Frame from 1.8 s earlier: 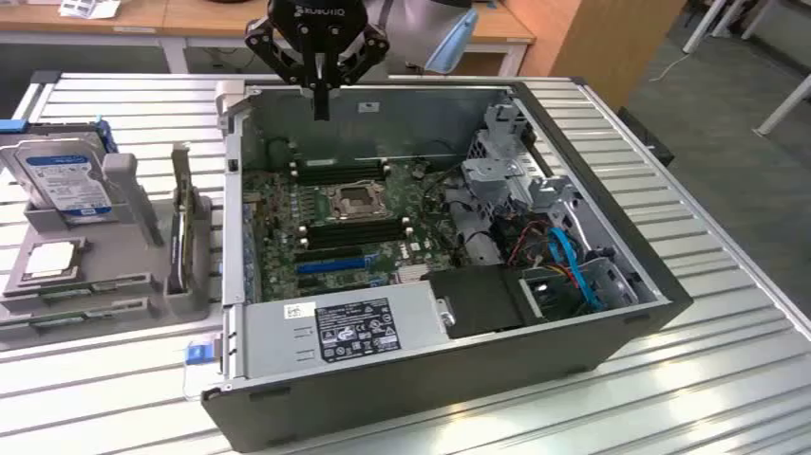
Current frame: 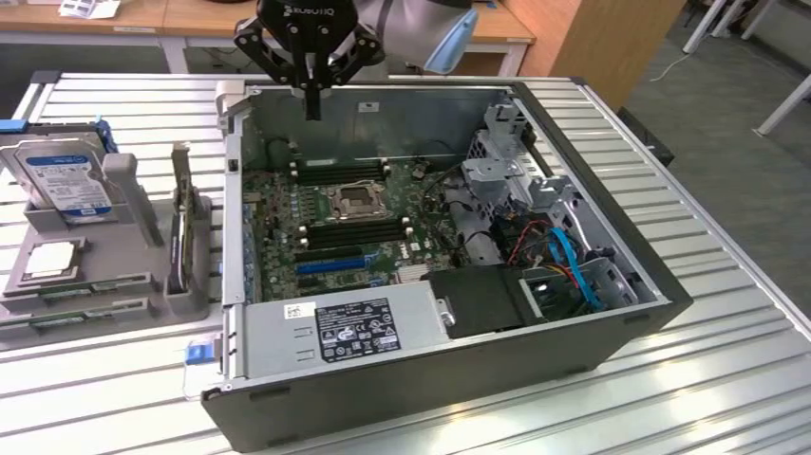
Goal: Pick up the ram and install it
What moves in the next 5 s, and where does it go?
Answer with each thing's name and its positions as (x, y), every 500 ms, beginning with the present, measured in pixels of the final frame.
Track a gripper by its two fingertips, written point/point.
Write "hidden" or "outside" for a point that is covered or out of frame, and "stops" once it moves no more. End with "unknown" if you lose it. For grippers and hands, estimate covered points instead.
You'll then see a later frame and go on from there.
gripper: (314, 120)/(314, 120) (308, 120)/(307, 120) (300, 121)/(300, 121) (291, 121)/(290, 121) (280, 121)/(279, 121) (269, 122)/(268, 122) (257, 122)/(257, 122) (244, 123)/(244, 123) (234, 123)/(234, 123) (224, 124)/(223, 124) (213, 124)/(213, 124)

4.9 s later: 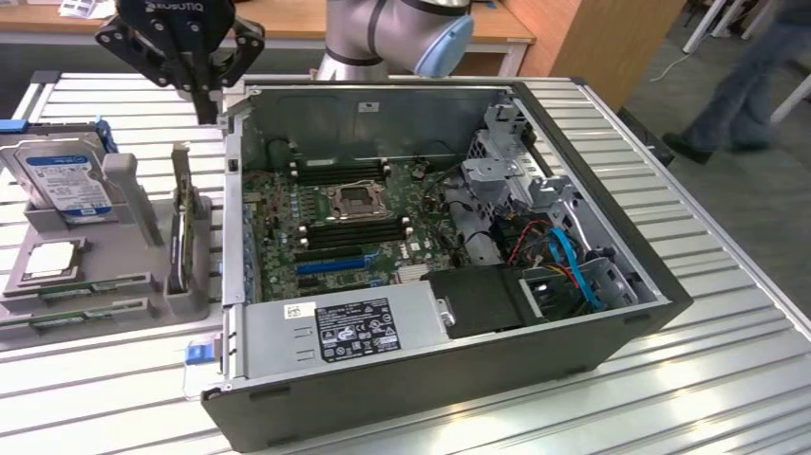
gripper: (215, 124)/(215, 124) (205, 125)/(205, 125) (193, 125)/(193, 125) (181, 126)/(181, 126) (168, 127)/(168, 127) (156, 127)/(155, 127) (143, 128)/(143, 128) (130, 129)/(130, 129) (117, 129)/(117, 129) (103, 130)/(103, 130) (90, 131)/(90, 131)

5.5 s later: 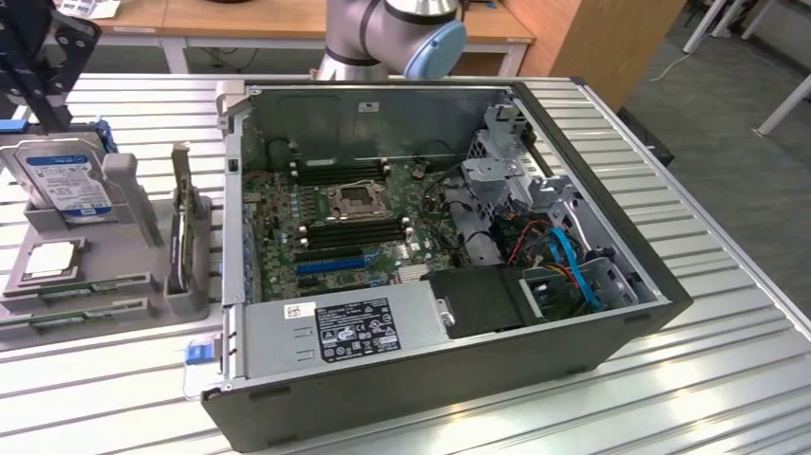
gripper: (77, 132)/(77, 132) (65, 132)/(65, 132) (55, 133)/(55, 133) (47, 133)/(46, 133) (41, 134)/(41, 134) (41, 134)/(41, 134) (41, 134)/(40, 134) (40, 137)/(39, 137) (38, 140)/(38, 140) stops

